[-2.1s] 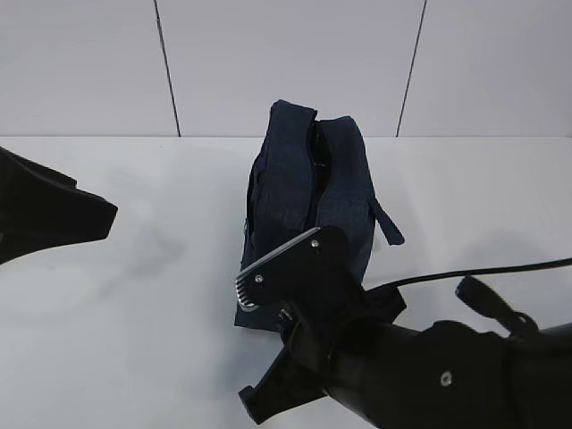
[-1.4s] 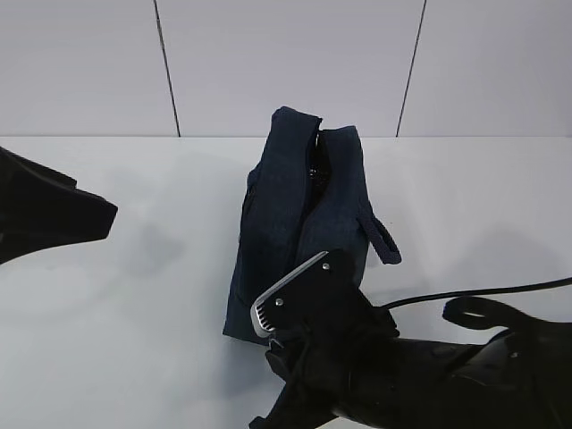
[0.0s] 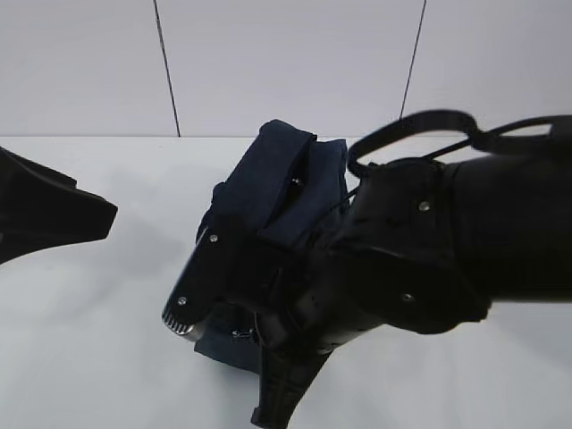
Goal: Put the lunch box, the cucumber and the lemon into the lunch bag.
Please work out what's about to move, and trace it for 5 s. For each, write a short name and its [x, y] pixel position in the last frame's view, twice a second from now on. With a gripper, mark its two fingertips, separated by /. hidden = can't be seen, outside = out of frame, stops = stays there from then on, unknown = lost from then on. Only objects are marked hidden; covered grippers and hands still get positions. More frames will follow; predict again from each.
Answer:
navy blue lunch bag: [274, 245] [276, 248] [277, 251] [278, 255] [282, 255] [278, 244] [279, 244] [281, 244] [276, 242] stops
robot's left gripper: [74, 196]/[103, 218] [74, 196]/[103, 218] [74, 196]/[103, 218] [74, 196]/[103, 218] [74, 196]/[103, 218] [74, 196]/[103, 218] [74, 196]/[103, 218] [75, 186]/[105, 207] [76, 181]/[106, 201] stops
robot's right gripper: [265, 345]/[266, 343] [254, 292]/[255, 290] [250, 257]/[251, 255] [257, 232]/[258, 230] [290, 250]/[291, 248] [270, 205]/[271, 203] [265, 200]/[266, 198] [275, 190]/[275, 187] [279, 192]/[280, 190] [259, 227]/[260, 225] [259, 221]/[259, 219]

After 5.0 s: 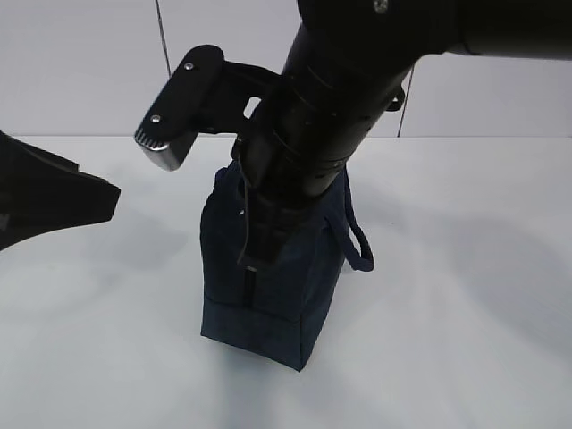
navy blue lunch bag: [273, 241] [277, 238] [281, 231] stops
robot's left gripper: [76, 180]/[106, 201] [76, 180]/[107, 201] [87, 190]/[117, 209] [146, 198]/[177, 214] [177, 207]/[206, 227] [64, 177]/[95, 198] [10, 186]/[43, 204] [25, 198]/[59, 213] [124, 217]/[158, 238] [164, 203]/[198, 223] [197, 214]/[228, 233]
robot's right gripper: [259, 221]/[259, 219] [260, 205]/[261, 203] [271, 184]/[272, 183] [259, 183]/[260, 181] [255, 187]/[256, 185] stops

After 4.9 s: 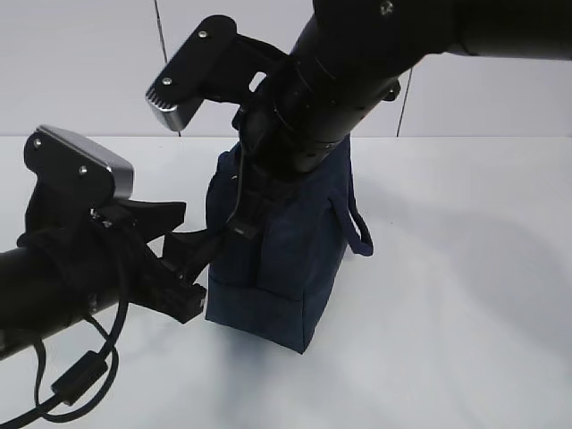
robot's left gripper: [194, 218]/[226, 237] [217, 219]/[230, 227] [226, 225]/[226, 225] [221, 211]/[232, 217] [220, 214]/[240, 224] [225, 215]/[234, 220] [232, 215]/[233, 216] [231, 215]/[232, 215] [232, 213]/[233, 213] [235, 214]/[236, 214] [241, 218]/[242, 218]
robot's right gripper: [252, 185]/[253, 183] [252, 185]/[253, 183] [252, 185]/[253, 183] [251, 185]/[252, 183] [251, 185]/[252, 183] [252, 185]/[253, 183] [252, 185]/[253, 184] [250, 178]/[251, 176] [256, 155]/[257, 154] [270, 131]/[271, 130] [284, 115]/[285, 114]

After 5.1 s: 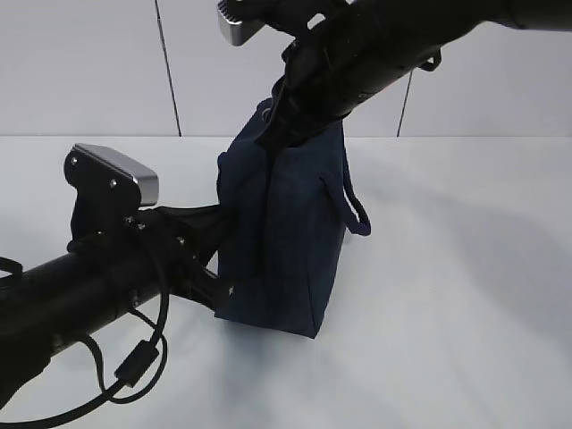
robot's left gripper: [240, 222]/[241, 223] [231, 236]/[231, 237] [231, 237]/[232, 238] [231, 238]/[232, 238] [233, 239]/[234, 239] [235, 242]/[235, 243] stops
robot's right gripper: [284, 119]/[285, 117] [255, 136]/[256, 135] [262, 152]/[263, 150] [277, 142]/[278, 140] [280, 132]/[280, 131] [275, 123]/[276, 121] [274, 118]/[275, 116] [271, 126]/[272, 125] [271, 114]/[272, 112] [281, 111]/[282, 110] [281, 122]/[282, 120]

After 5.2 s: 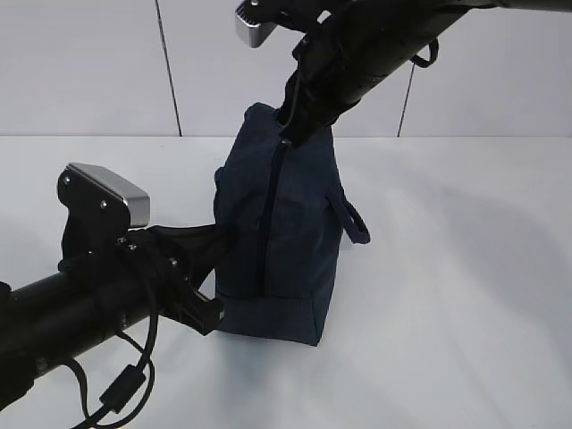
robot's left gripper: [235, 245]/[235, 246] [235, 246]/[236, 246] [236, 248]/[237, 248] [237, 249]/[238, 250] [238, 251]/[238, 251] [238, 251]/[238, 251] [238, 252]/[239, 252] [229, 257]/[240, 263] [183, 237]/[223, 252] [125, 90]/[175, 87] [165, 62]/[212, 58]
robot's right gripper: [290, 120]/[291, 119] [300, 110]/[301, 109] [288, 98]/[289, 97] [305, 91]/[306, 90] [308, 97]/[309, 96] [313, 104]/[314, 104] [304, 95]/[305, 95] [302, 99]/[303, 99] [302, 99]/[302, 99] [299, 101]/[300, 101] [296, 96]/[297, 96]

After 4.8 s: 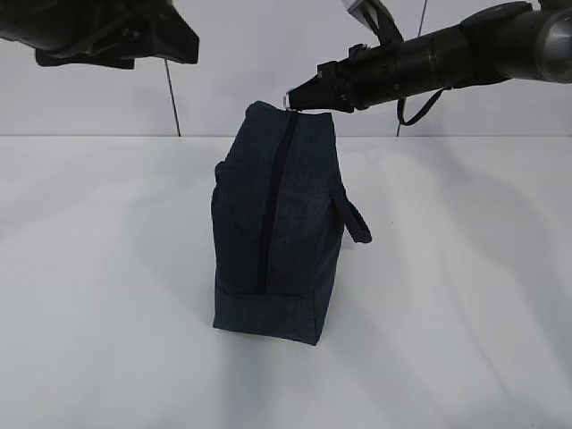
navy blue lunch bag: [277, 225] [276, 225] [274, 225] [274, 225] [274, 225] [273, 225] [272, 224] [272, 223] [273, 213] [275, 203] [277, 192]
robot's left gripper: [140, 60]/[190, 56] [185, 75]/[227, 69] [223, 94]/[258, 88] [239, 113]/[267, 108] [259, 114]/[266, 113] [261, 119]/[264, 119] [257, 113]/[260, 113] [267, 110]/[270, 110] [265, 84]/[268, 84] [277, 91]/[280, 92] [276, 89]/[278, 89]
robot's right gripper: [297, 99]/[298, 99] [294, 91]/[295, 91] [294, 89]/[295, 90] [294, 89]/[295, 90] [294, 89]/[295, 89] [292, 93]/[293, 93] [292, 90]/[293, 91] [308, 74]/[309, 75] [311, 71]/[311, 72] [317, 68]/[318, 68] [321, 61]/[322, 62]

